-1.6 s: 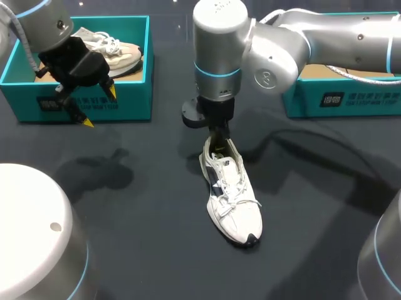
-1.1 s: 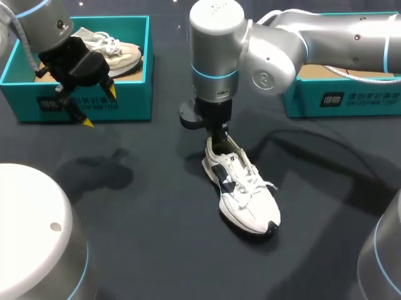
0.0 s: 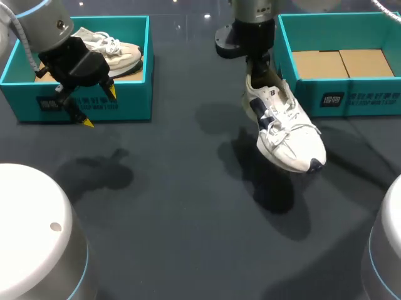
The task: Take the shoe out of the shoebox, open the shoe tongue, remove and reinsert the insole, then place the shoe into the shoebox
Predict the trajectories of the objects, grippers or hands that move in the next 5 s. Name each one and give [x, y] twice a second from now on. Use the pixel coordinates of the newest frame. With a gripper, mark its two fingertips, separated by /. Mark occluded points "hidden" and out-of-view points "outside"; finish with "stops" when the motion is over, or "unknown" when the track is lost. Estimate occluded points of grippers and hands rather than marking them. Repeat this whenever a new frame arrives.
white and black sneaker: [285, 124] [296, 107] [312, 86] [333, 61] [354, 36] [362, 19] [373, 13] [388, 20] [382, 30] [367, 25] [359, 25]
robot's right gripper: [255, 83]/[254, 79] [261, 77]/[259, 73] [290, 37]/[289, 33] [307, 24]/[305, 20] [334, 2]/outside outside outside outside outside outside outside

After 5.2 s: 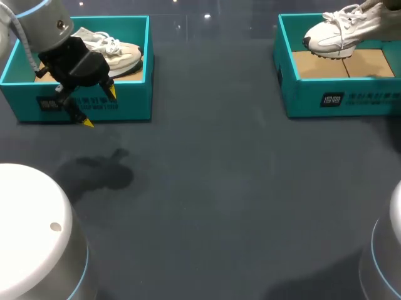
white and black sneaker: [357, 28] [360, 32] [357, 42] [355, 52] [353, 61] [351, 67] [350, 73] [350, 76] stops
robot's right gripper: outside outside outside outside outside [400, 68]/outside [393, 76]/[399, 76] [390, 82]/[396, 82] [399, 76]/outside [391, 84]/[396, 84] [387, 84]/[397, 83]

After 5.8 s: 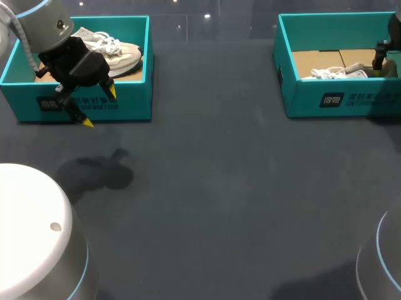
robot's left gripper: [110, 100]/[91, 125] [110, 100]/[91, 125] [110, 100]/[91, 125] [110, 100]/[91, 125] [108, 92]/[86, 117] [83, 61]/[53, 77] [79, 56]/[47, 70] [67, 42]/[35, 48] [63, 33]/[32, 36] [56, 28]/[25, 28] [56, 24]/[26, 24]
robot's right gripper: [378, 76]/outside [375, 56]/outside [372, 48]/outside [373, 57]/outside [377, 62]/outside stops

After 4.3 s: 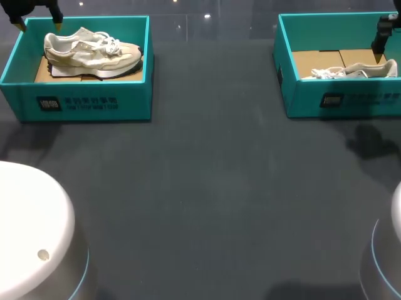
beige and white sneaker: [92, 55] [92, 55] [92, 55] [92, 55] [92, 55] [92, 55] [92, 55] [92, 55] [92, 55] [92, 52] [88, 39]
robot's left gripper: [57, 30]/[25, 30] [55, 25]/[26, 25] [56, 30]/[28, 30] [59, 41]/[35, 40] [60, 47]/[37, 46] [60, 53]/[38, 52] [60, 57]/[40, 57] [59, 56]/[41, 57] [56, 58]/[42, 58] [52, 57]/[47, 57] [51, 50]/[46, 50]

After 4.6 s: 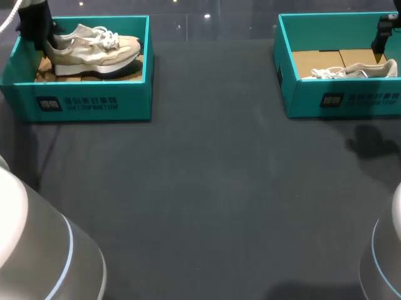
beige and white sneaker: [92, 51] [87, 36] [82, 20] [81, 12] [81, 4] [79, 1] [85, 17] [108, 46] [142, 82] [164, 114] [183, 137]
robot's left gripper: [52, 57]/[46, 57] [50, 46]/[45, 46] [37, 24]/[32, 24] [30, 5]/[23, 5] outside [22, 5]/[14, 4] [29, 27]/[22, 26] [38, 45]/[30, 44] [84, 95]/[77, 95] [88, 107]/[80, 106] [125, 147]/[118, 147]

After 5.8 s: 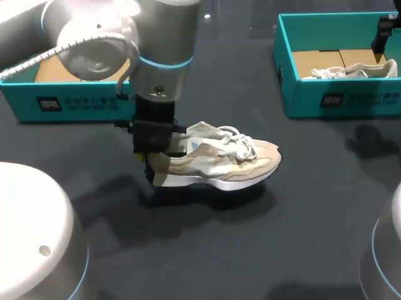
beige and white sneaker: [211, 159] [221, 174] [226, 182] [227, 186] stops
robot's left gripper: [149, 160]/[142, 159] [162, 169]/[156, 168] [169, 174]/[163, 174] [171, 179]/[165, 178] [171, 181]/[164, 180] [186, 176]/[160, 173] [186, 159]/[149, 166] [174, 152]/[138, 166] [165, 150]/[134, 172] [152, 159]/[122, 183] [138, 162]/[114, 188]

